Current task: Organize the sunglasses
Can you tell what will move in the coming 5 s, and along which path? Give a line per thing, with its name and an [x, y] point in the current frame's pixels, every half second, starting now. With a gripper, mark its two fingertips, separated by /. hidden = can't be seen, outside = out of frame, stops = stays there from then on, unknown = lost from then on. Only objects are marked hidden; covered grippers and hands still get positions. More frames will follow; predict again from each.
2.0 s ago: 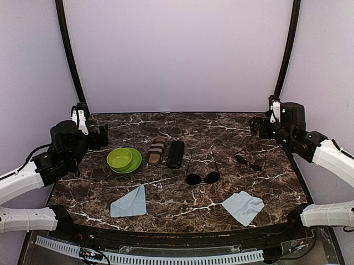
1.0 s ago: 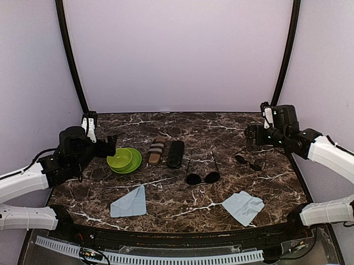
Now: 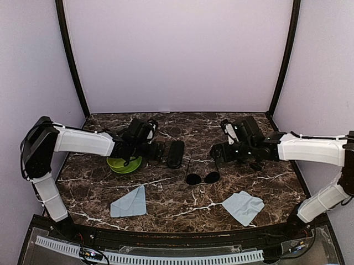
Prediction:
brown plaid glasses case: [156, 151] [156, 151] [156, 151] [156, 151] [156, 149] [157, 144] [165, 150] [173, 154] [175, 154] stops
robot's left gripper: [145, 146]/[163, 151] [151, 151]/[168, 157] [148, 149]/[166, 155] [146, 149]/[164, 155] [149, 155]/[162, 158] [144, 137]/[156, 141] [156, 161]/[163, 165] [167, 163]/[171, 167] [170, 163]/[174, 167] [171, 163]/[175, 167] [173, 165]/[175, 169]
robot's right gripper: [210, 153]/[230, 148] [213, 156]/[233, 151] [213, 156]/[233, 151] [212, 156]/[232, 152] [212, 156]/[232, 152] [202, 156]/[220, 150] [184, 155]/[193, 148] [181, 154]/[187, 146] [181, 154]/[184, 150] stops

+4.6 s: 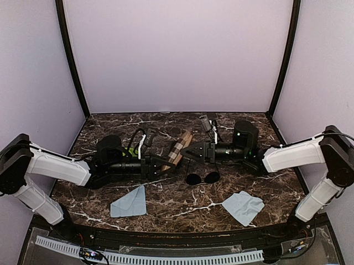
brown plaid glasses case: [177, 153] [178, 154] [178, 154] [179, 155] [179, 157] [179, 160] [179, 163] stops
robot's right gripper: [181, 153]/[183, 151] [181, 154]/[182, 150] [182, 156]/[182, 153] [182, 156]/[182, 153] [182, 158]/[182, 156] [182, 161]/[182, 158] [183, 164]/[182, 161] [183, 166]/[182, 162] [185, 167]/[184, 162] [185, 167]/[185, 163] [184, 164]/[185, 162]

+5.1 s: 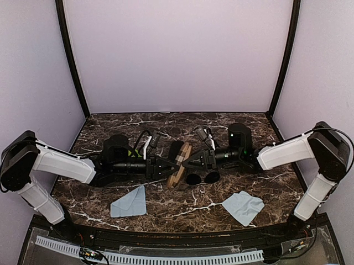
brown plaid glasses case: [180, 165] [179, 163] [181, 161] [182, 159] [180, 157] [173, 157] [184, 163] stops
robot's left gripper: [174, 165]/[178, 169] [172, 163]/[178, 168] [174, 161]/[186, 170] [175, 164]/[188, 174] [175, 165]/[182, 170] [170, 167]/[175, 169] [183, 174]/[183, 176] [184, 175]/[184, 176] [177, 169]/[184, 172] [176, 161]/[193, 171] [173, 164]/[190, 176]
robot's right gripper: [183, 164]/[184, 162] [183, 162]/[184, 161] [182, 159]/[186, 159] [181, 158]/[187, 158] [180, 156]/[187, 157] [186, 150]/[192, 146] [186, 154]/[188, 152] [188, 154]/[188, 153] [189, 153]/[191, 153] [188, 152]/[192, 154] [186, 154]/[190, 156]

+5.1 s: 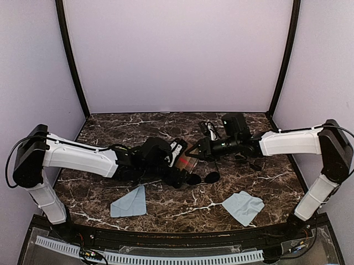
robot's left gripper: [173, 164]/[189, 176] [173, 164]/[190, 176] [176, 166]/[188, 175] [174, 169]/[185, 177] [173, 166]/[180, 171] [181, 166]/[184, 170] [183, 168]/[185, 171] [185, 169]/[186, 172] [185, 170]/[185, 173] [184, 171]/[184, 174] [182, 168]/[181, 172]
robot's right gripper: [186, 154]/[190, 156] [186, 156]/[190, 158] [186, 154]/[190, 156] [185, 154]/[195, 156] [188, 160]/[192, 156] [190, 163]/[189, 156] [190, 160]/[188, 153] [190, 159]/[187, 150] [191, 160]/[188, 156] [191, 161]/[188, 157] [191, 157]/[186, 152]

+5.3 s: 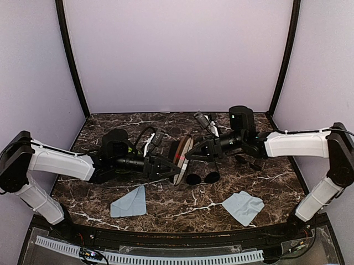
brown plaid glasses case: [181, 160] [181, 162] [181, 163] [178, 164] [177, 164] [178, 163] [179, 162] [181, 161] [182, 160] [178, 162] [172, 167]
robot's left gripper: [179, 167]/[179, 171] [178, 169]/[178, 172] [176, 171]/[177, 174] [170, 170]/[174, 175] [168, 169]/[174, 175] [168, 168]/[175, 175] [171, 167]/[178, 173] [171, 165]/[179, 171] [174, 164]/[178, 168] [168, 164]/[174, 169] [154, 171]/[161, 173]
robot's right gripper: [187, 156]/[185, 152] [187, 159]/[185, 155] [188, 161]/[185, 158] [187, 163]/[187, 164] [187, 164]/[188, 166] [187, 162]/[188, 165] [188, 159]/[189, 161] [189, 156]/[190, 157] [192, 154]/[193, 154] [193, 155]/[197, 157] [198, 155]/[204, 158]

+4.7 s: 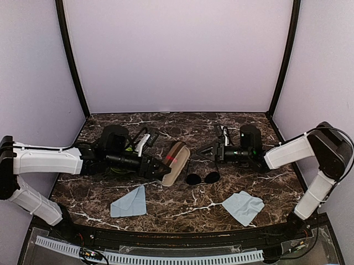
brown plaid glasses case: [174, 163] [170, 171] [166, 178] [163, 182] [161, 180] [158, 178] [159, 177] [160, 177] [162, 177] [164, 174] [164, 169]
robot's left gripper: [163, 166]/[169, 170] [155, 177]/[162, 177] [157, 181]/[162, 179] [155, 181]/[160, 178] [152, 181]/[160, 177] [148, 173]/[158, 173] [150, 175]/[157, 177] [151, 172]/[154, 174] [155, 170]/[157, 171] [158, 160]/[159, 163] [164, 157]/[164, 159]
robot's right gripper: [196, 153]/[201, 155] [199, 158]/[205, 160] [200, 160]/[206, 163] [200, 161]/[206, 163] [200, 162]/[206, 165] [200, 163]/[205, 166] [199, 164]/[205, 167] [199, 159]/[205, 160] stops

